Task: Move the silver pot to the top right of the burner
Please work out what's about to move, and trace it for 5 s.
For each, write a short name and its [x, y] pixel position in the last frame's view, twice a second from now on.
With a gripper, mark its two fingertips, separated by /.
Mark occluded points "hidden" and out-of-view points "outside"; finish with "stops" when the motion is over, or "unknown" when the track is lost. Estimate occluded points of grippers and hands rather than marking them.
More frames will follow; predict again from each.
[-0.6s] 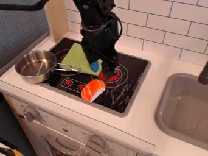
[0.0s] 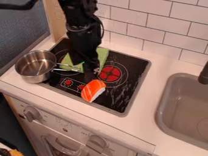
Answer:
silver pot with wire handle: [38, 66] [38, 66] [38, 66] [38, 66] [39, 66] [40, 66] [42, 60] [52, 51] [82, 54] [112, 57] [142, 60]
black robot gripper: [87, 83]/[91, 80] [66, 81]/[70, 78] [45, 78]/[49, 76] [42, 85]/[52, 78] [45, 85]/[53, 79] [47, 83]/[52, 79] [49, 78]/[54, 75] [61, 71]/[65, 68] [88, 73]/[92, 70] [116, 76]/[120, 72] [143, 78]/[148, 74]

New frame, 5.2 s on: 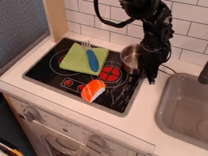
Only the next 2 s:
black robot gripper: [143, 78]/[148, 74] [136, 85]/[143, 76] [131, 74]/[136, 68] [128, 63]/[133, 58] [126, 56]/[132, 52]

